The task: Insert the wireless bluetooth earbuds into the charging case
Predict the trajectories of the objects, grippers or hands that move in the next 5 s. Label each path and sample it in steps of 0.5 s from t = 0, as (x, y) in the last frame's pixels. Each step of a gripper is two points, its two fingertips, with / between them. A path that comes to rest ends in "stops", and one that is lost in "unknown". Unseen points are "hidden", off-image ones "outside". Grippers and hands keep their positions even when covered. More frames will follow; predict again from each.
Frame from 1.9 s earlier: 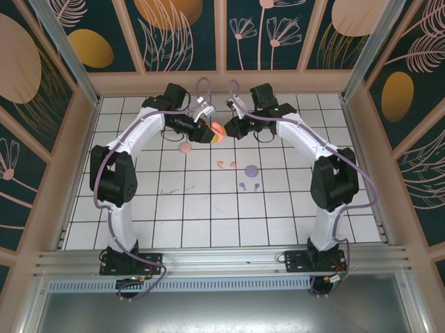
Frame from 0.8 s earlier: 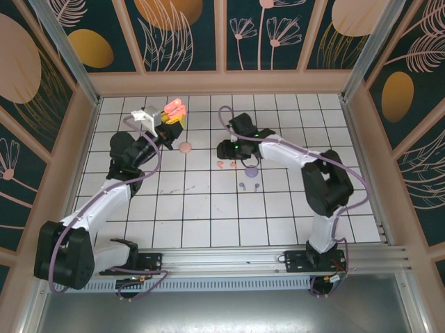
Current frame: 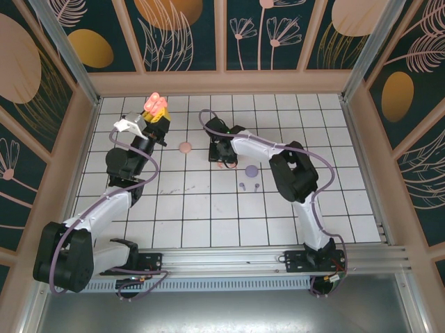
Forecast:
pink charging case: (156, 103) (155, 103) (155, 103) (155, 103) (158, 103) (162, 98) (178, 102) (191, 101) (196, 98) stops
robot's left gripper: (159, 106)/(164, 108) (159, 106)/(164, 108) (159, 106)/(164, 108) (159, 106)/(164, 108) (161, 106)/(166, 108) (165, 100)/(170, 103) (180, 104)/(185, 108) (193, 102)/(198, 106) (197, 100)/(202, 105) stops
robot's right gripper: (215, 158)/(225, 159) (215, 161)/(226, 162) (216, 162)/(225, 162) (217, 162)/(223, 162) (217, 161)/(221, 162) (213, 136)/(217, 137) (213, 96)/(218, 97) (219, 77)/(223, 77) (207, 92)/(211, 91) (202, 91)/(205, 89) (195, 98)/(198, 96)

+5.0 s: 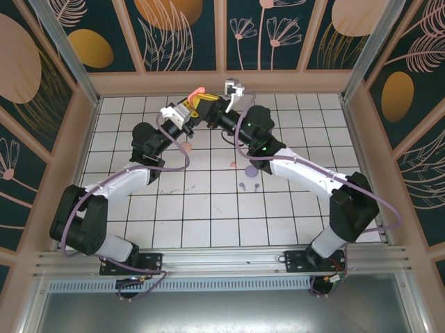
pink charging case: (197, 97) (197, 98) (197, 98) (198, 99) (198, 99) (198, 99) (199, 99) (204, 106) (210, 112) (213, 116) (213, 116)
pink earbud: hidden hidden (191, 99) (192, 99) (192, 99) (193, 101) hidden hidden hidden (211, 119) (208, 117)
robot's left gripper: (199, 100)/(204, 104) (200, 100)/(204, 105) (201, 101)/(205, 106) (201, 101)/(206, 106) (202, 101)/(206, 106) (202, 102)/(206, 106) (202, 102)/(206, 107) (207, 110)/(211, 115) (213, 117)/(216, 122) stops
robot's right gripper: (195, 98)/(198, 97) (194, 97)/(197, 96) (194, 95)/(197, 94) (198, 92)/(200, 91) (197, 94)/(199, 93) (196, 95)/(198, 94) (196, 96)/(203, 94) (213, 110)/(225, 102) (213, 128)/(222, 118) (205, 129)/(214, 118) (202, 127)/(209, 118)

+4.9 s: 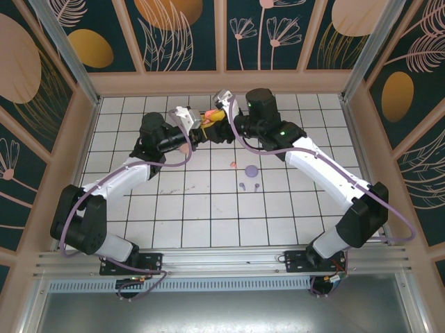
pink charging case: (213, 117) (213, 115) (213, 114) (213, 112) (211, 111) (202, 108) stops
pink earbud: (208, 117) (207, 117) (206, 116) (205, 112) (215, 103) (211, 107) (207, 109) (203, 110) stops
robot's left gripper: (215, 121)/(217, 126) (215, 119)/(218, 124) (215, 119)/(218, 124) (216, 117)/(218, 122) (214, 114)/(217, 118) (204, 110)/(208, 114) (203, 108)/(207, 113) (204, 108)/(208, 113) (204, 107)/(208, 112) (204, 108)/(208, 113) (205, 112)/(209, 116)
robot's right gripper: (202, 129)/(210, 119) (203, 124)/(207, 119) (204, 122)/(206, 118) (206, 116)/(209, 113) (214, 107)/(216, 105) (214, 106)/(217, 105) (208, 107)/(211, 107) (203, 109)/(206, 108) stops

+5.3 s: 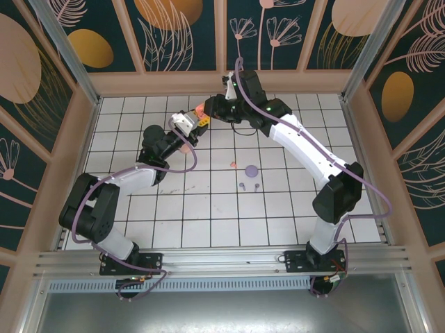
pink charging case: (204, 110) (203, 109) (201, 108) (199, 108) (199, 109) (199, 108) (205, 112) (214, 119) stops
pink earbud: (202, 110) (202, 110) (201, 110) hidden hidden (200, 112) (204, 116) (211, 122) hidden hidden (214, 123)
robot's left gripper: (205, 112)/(209, 116) (204, 112)/(208, 116) (203, 111)/(207, 115) (201, 110)/(205, 113) (201, 110)/(206, 113) (201, 109)/(206, 113) (211, 114)/(214, 118) (217, 123)/(219, 128) stops
robot's right gripper: (205, 109)/(210, 111) (205, 108)/(209, 109) (202, 107)/(206, 108) (199, 106)/(203, 107) (195, 106)/(202, 107) (192, 103)/(206, 104) (210, 90)/(227, 93) (220, 114)/(220, 114) (210, 122)/(211, 122) (213, 124)/(213, 124) (216, 121)/(216, 121)

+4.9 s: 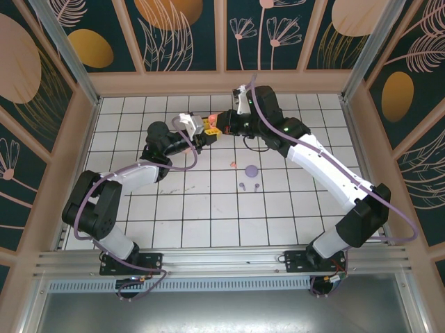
pink charging case: (217, 119) (217, 119) (216, 119) (198, 117) (188, 115) (183, 113) (180, 112) (180, 112) (180, 112) (182, 110) (188, 110)
pink earbud: (213, 123) (215, 122) (217, 121) (200, 119) (190, 117) (185, 115) (183, 114) (183, 114) (183, 114) (185, 112) (190, 112)
robot's left gripper: (219, 124)/(221, 128) (219, 125)/(221, 130) (217, 122)/(220, 126) (201, 118)/(205, 122) (188, 117)/(192, 120) (184, 115)/(188, 119) (183, 115)/(188, 118) (183, 115)/(187, 118) (183, 115)/(187, 118) (184, 112)/(188, 116) (189, 112)/(193, 116)
robot's right gripper: (216, 122)/(217, 122) (214, 119)/(215, 119) (224, 109)/(225, 109) (247, 130)/(256, 133) (235, 161)/(247, 158) (229, 164)/(239, 160) (229, 166)/(237, 162) (229, 166)/(235, 162) (230, 165)/(234, 163) (232, 158)/(236, 156) (229, 119)/(234, 117)

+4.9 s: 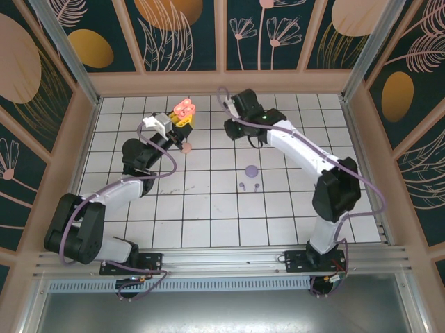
pink charging case: (184, 109) (201, 115) (207, 115) stops
pink earbud: (187, 111) (204, 117) (210, 117) hidden hidden hidden hidden hidden hidden hidden hidden
robot's left gripper: (187, 112)/(191, 115) (202, 118)/(206, 122) (211, 117)/(214, 122) stops
robot's right gripper: (230, 129)/(234, 127) (223, 91)/(228, 89) (213, 96)/(218, 94) (211, 104)/(216, 102) (211, 106)/(216, 104) (211, 108)/(216, 105) (213, 113)/(217, 111) (210, 113)/(215, 110) (209, 114)/(216, 109) stops

